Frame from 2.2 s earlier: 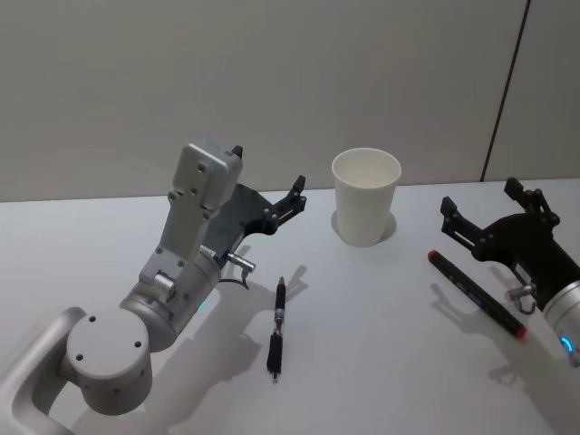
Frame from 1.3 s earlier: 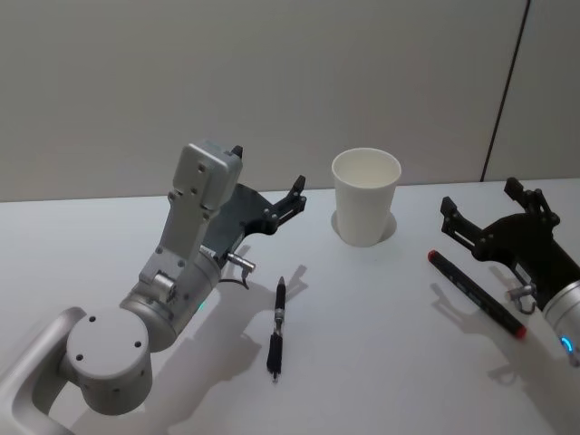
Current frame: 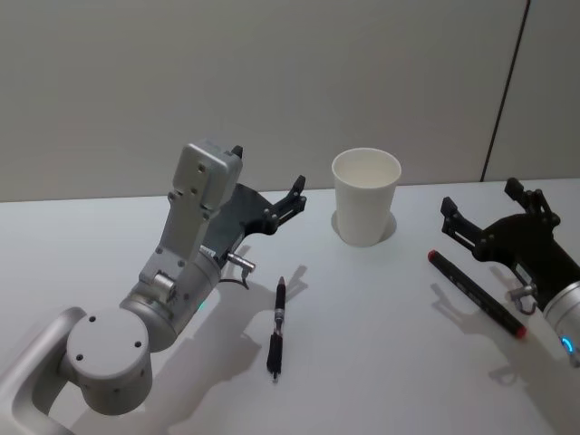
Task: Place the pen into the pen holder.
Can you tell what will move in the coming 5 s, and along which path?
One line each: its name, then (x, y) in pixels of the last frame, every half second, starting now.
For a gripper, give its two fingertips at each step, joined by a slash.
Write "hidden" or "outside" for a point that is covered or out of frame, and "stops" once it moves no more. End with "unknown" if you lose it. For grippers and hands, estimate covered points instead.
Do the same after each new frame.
robot's right gripper: (446, 201)/(508, 182) (451, 212)/(513, 192) (464, 232)/(528, 213) (485, 258)/(550, 239) (508, 273)/(575, 257) (497, 272)/(563, 257) (472, 279)/(534, 262) (451, 288)/(509, 270) (441, 292)/(497, 274) (438, 291)/(490, 274) (443, 290)/(483, 277)

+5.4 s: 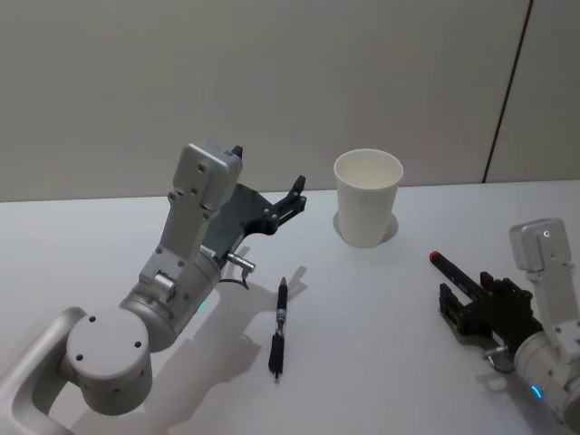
black marker with red ends: (477, 295) (477, 295) (477, 295) (476, 291) (469, 277) (454, 242) (434, 197) (412, 149) (388, 123) (367, 115) (352, 114)
robot's right gripper: (445, 289)/(481, 277) (454, 288)/(485, 279) (460, 287)/(485, 280) (468, 285)/(481, 282) (463, 276)/(475, 272) (448, 243)/(460, 238) (431, 204)/(443, 198) (410, 157)/(422, 149) (385, 131)/(396, 123) (364, 123)/(375, 115) (346, 119)/(356, 111)

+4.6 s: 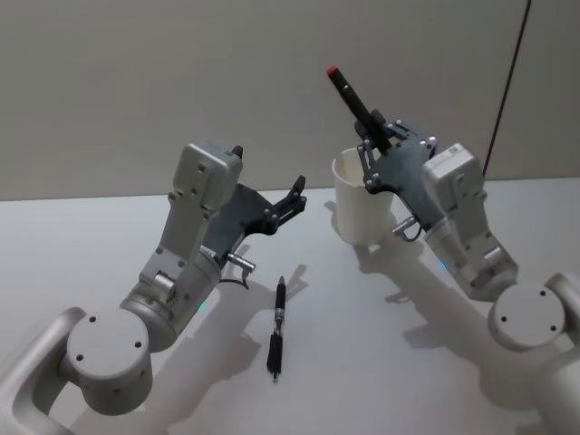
black marker with red ends: (362, 113) (349, 115) (336, 116) (328, 118) (325, 117) (345, 141) (371, 175) (365, 170) (359, 167) (354, 169) (351, 170)
robot's right gripper: (360, 122)/(371, 115) (343, 119)/(353, 111) (334, 123)/(344, 115) (325, 124)/(334, 116) (321, 122)/(330, 114) (315, 124)/(333, 109) (304, 133)/(345, 99) (302, 133)/(351, 93) (311, 135)/(364, 95) (337, 154)/(394, 117) (367, 170)/(427, 137)

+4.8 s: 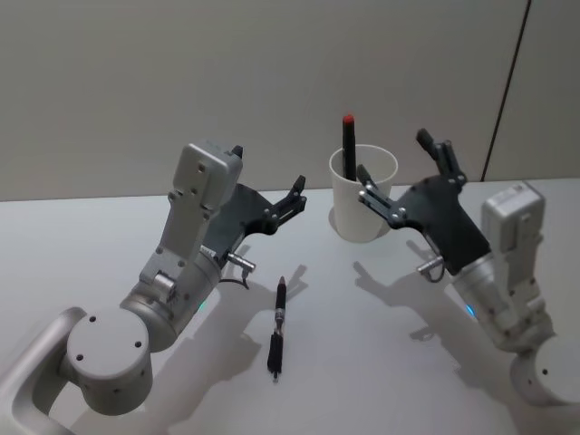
robot's left gripper: (240, 153)/(299, 182) (240, 153)/(299, 182) (240, 153)/(299, 182) (240, 153)/(299, 182) (240, 153)/(299, 182) (242, 154)/(299, 184) (245, 175)/(303, 205) (240, 216)/(299, 244) (238, 261)/(298, 288) (243, 288)/(303, 312) (261, 297)/(321, 321)
robot's right gripper: (360, 167)/(419, 133) (377, 170)/(437, 139) (411, 175)/(473, 150) (437, 189)/(498, 168) (446, 201)/(508, 181) stops

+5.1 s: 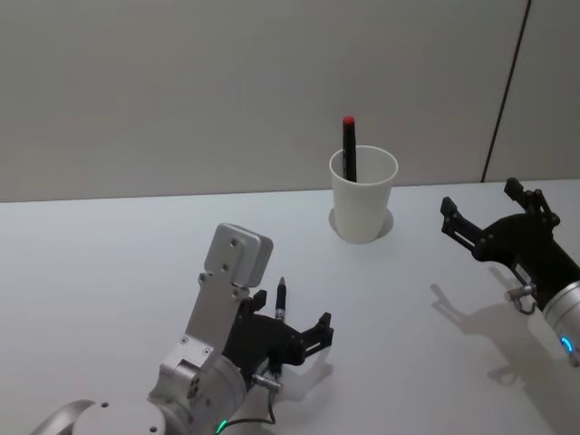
black ballpoint pen: (278, 330) (278, 330) (278, 330) (278, 330) (278, 330) (278, 330) (278, 330) (278, 330) (281, 327) (281, 318) (276, 271)
robot's left gripper: (265, 299)/(324, 322) (266, 303)/(325, 326) (259, 309)/(318, 331) (259, 314)/(317, 335) (259, 315)/(317, 336) (255, 317)/(313, 337) (256, 319)/(308, 336) (268, 323)/(295, 332) (276, 328)/(285, 331) (275, 319)/(284, 322) (272, 277)/(281, 279)

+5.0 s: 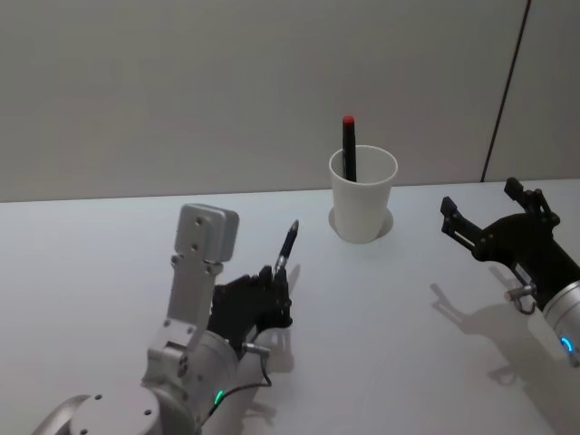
black ballpoint pen: (276, 271) (298, 231) (320, 190) (356, 188) (375, 197) (374, 192) stops
robot's left gripper: (272, 277)/(281, 279) (278, 223)/(288, 225) (307, 195)/(316, 198) (348, 200)/(357, 205) (364, 207)/(372, 213) (362, 200)/(371, 206) stops
robot's right gripper: (446, 201)/(507, 182) (446, 201)/(507, 182) (446, 201)/(507, 182) (446, 201)/(507, 182) (446, 201)/(507, 182) (446, 201)/(507, 182) (443, 199)/(504, 179) (446, 180)/(502, 164) (454, 175)/(497, 170) (447, 168)/(475, 175) (415, 153)/(437, 165)

